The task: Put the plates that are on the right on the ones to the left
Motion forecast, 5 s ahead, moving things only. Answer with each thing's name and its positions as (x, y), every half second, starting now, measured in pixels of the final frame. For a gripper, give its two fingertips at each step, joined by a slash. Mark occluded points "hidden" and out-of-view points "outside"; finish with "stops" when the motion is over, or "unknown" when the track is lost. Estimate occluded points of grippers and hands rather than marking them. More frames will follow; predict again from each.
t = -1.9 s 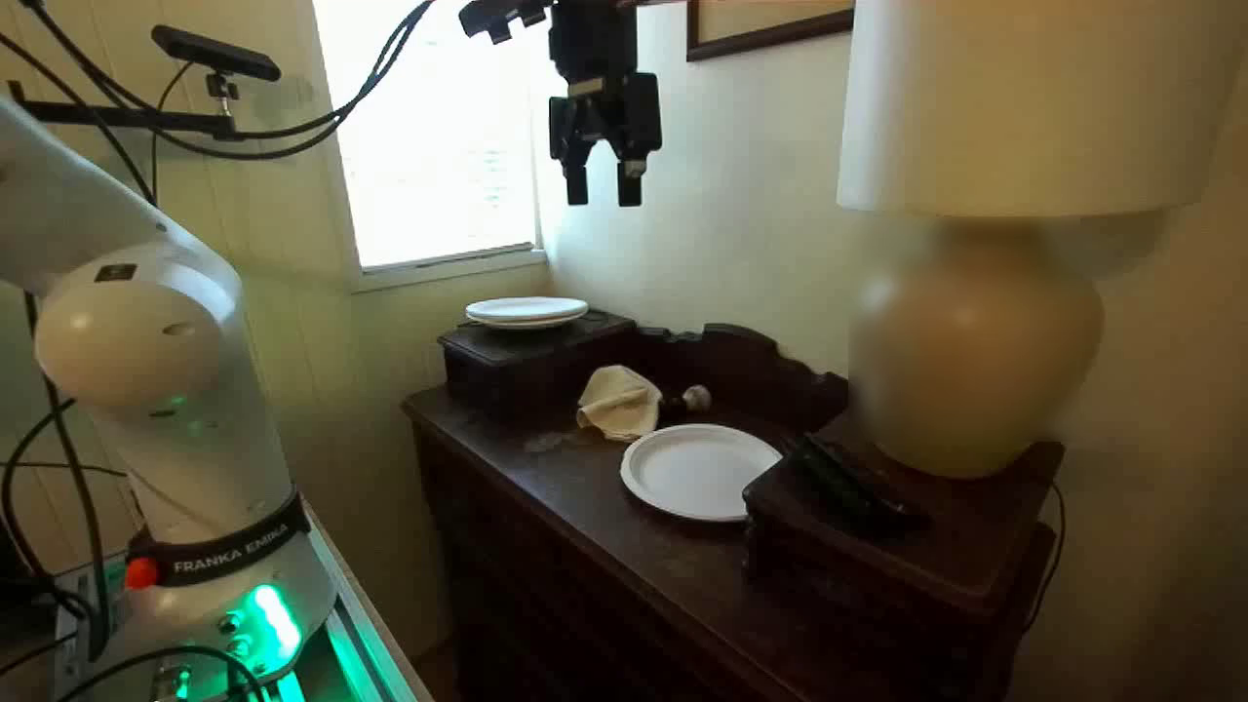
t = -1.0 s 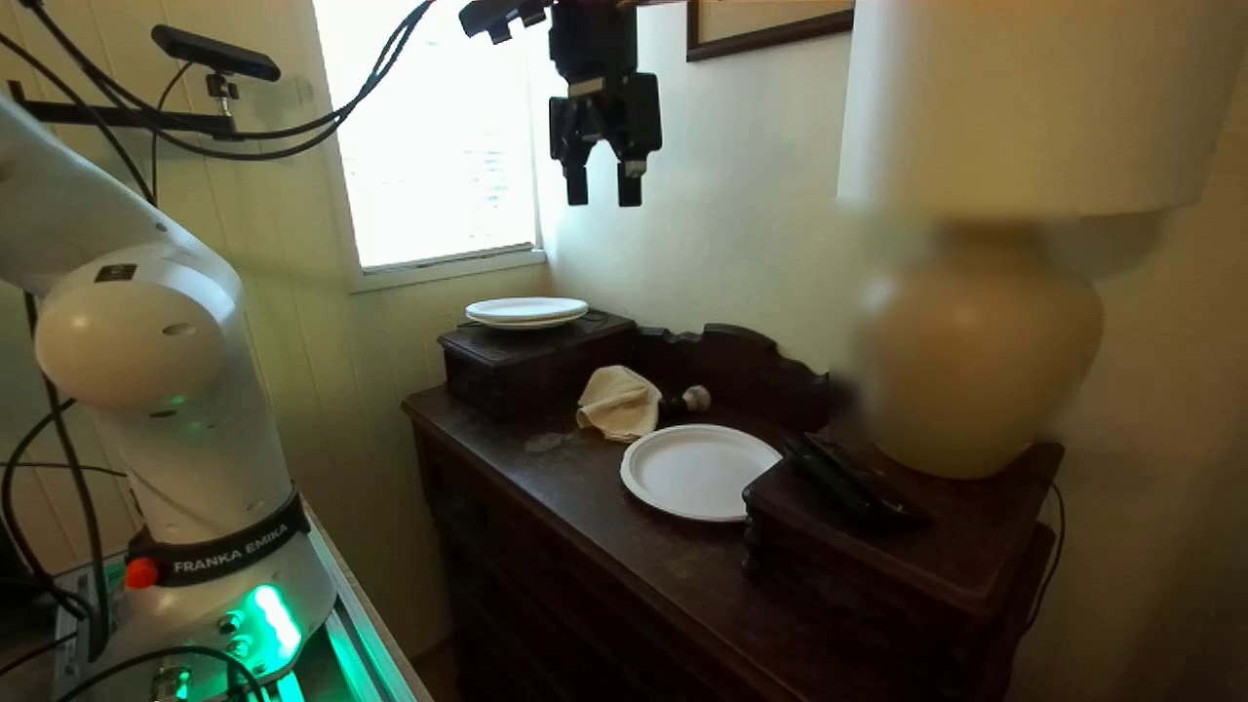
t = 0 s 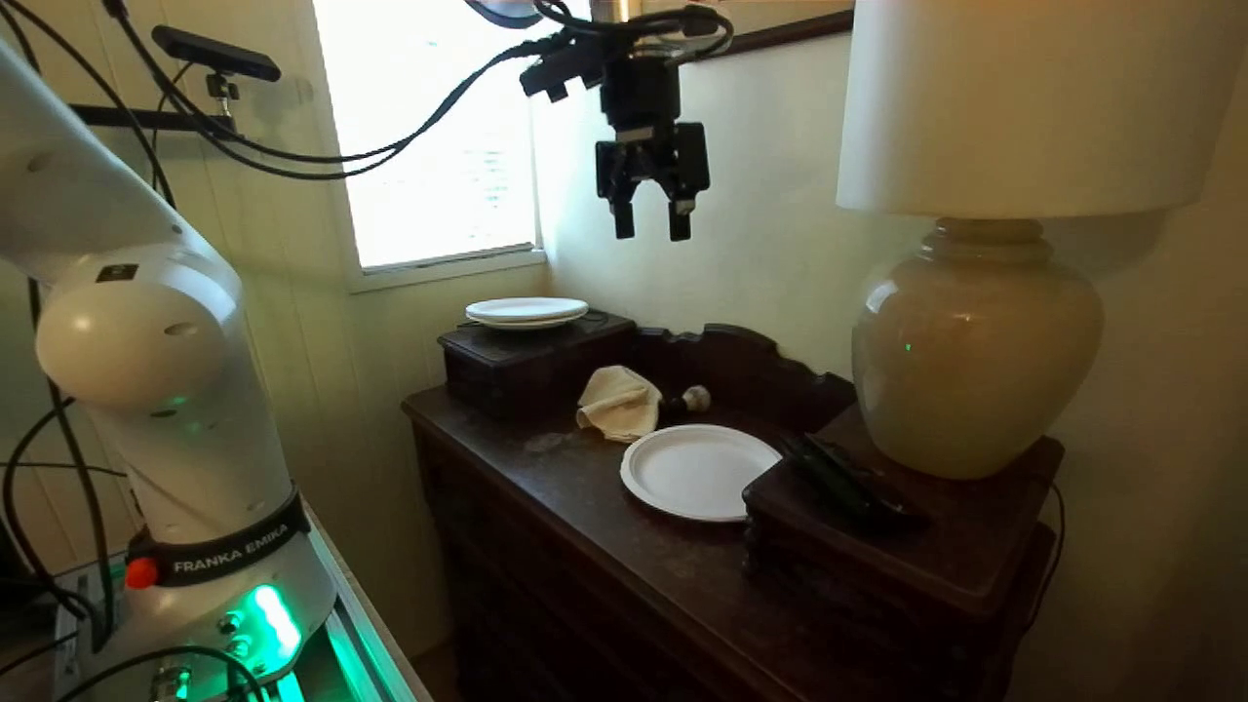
gripper: (682, 240)/(631, 240) (698, 302)/(649, 295) (713, 324)/(668, 317) (713, 326)/(668, 319) (702, 368)/(660, 361) (707, 395)/(679, 386) (705, 407)/(676, 398) (706, 415)/(678, 406) (706, 427)/(679, 415) (707, 435)/(681, 422) (699, 442)/(675, 429)

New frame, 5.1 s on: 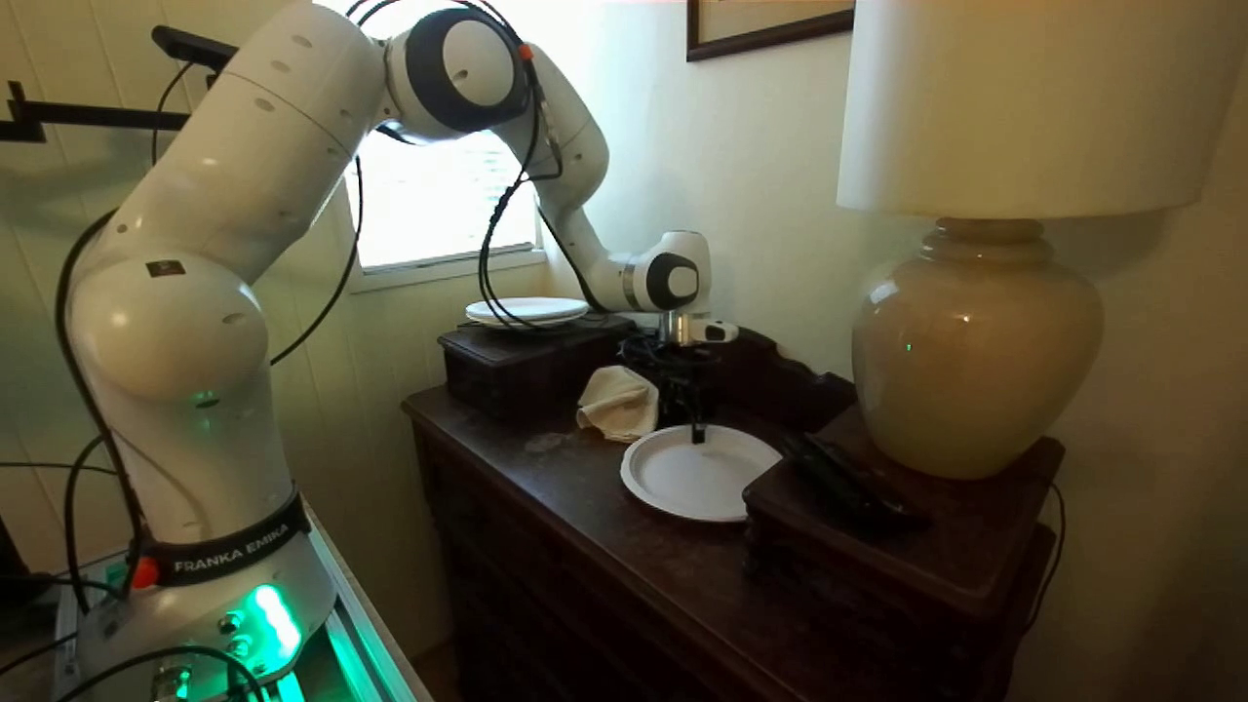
stack of white plates: (704, 472) (704, 472) (710, 480) (710, 480) (710, 481) (710, 482) (710, 482) (709, 481) (707, 477) (688, 460) (659, 433)
gripper: (698, 442)/(674, 430) (695, 443)/(674, 435) (698, 438)/(678, 434) (686, 417)/(667, 418) (689, 421)/(668, 422) (695, 433)/(673, 434) (690, 436)/(671, 440) (679, 440)/(670, 443) (673, 437)/(669, 438) (666, 421)/(665, 421) (623, 392)/(621, 393)

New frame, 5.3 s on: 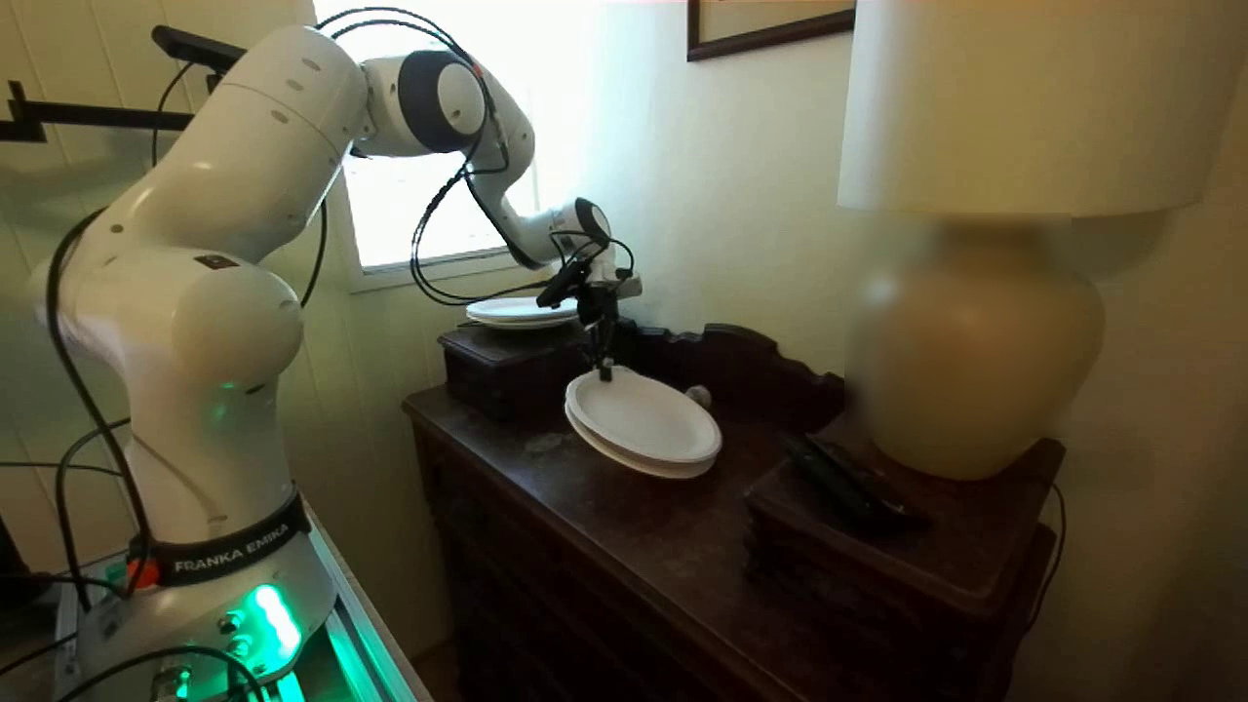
stack of white plates: (643, 419) (637, 401) (625, 375) (597, 298) (607, 248) (595, 265) (582, 282) (560, 292) (546, 299) stops
gripper: (607, 380)/(606, 381) (602, 371)/(601, 372) (582, 348)/(581, 350) (535, 295)/(535, 297) (557, 264)/(556, 267) (556, 280)/(555, 282) (534, 282)/(533, 284) (513, 289)/(512, 290) (500, 294)/(497, 300) (530, 271)/(512, 294) (532, 262)/(504, 294)

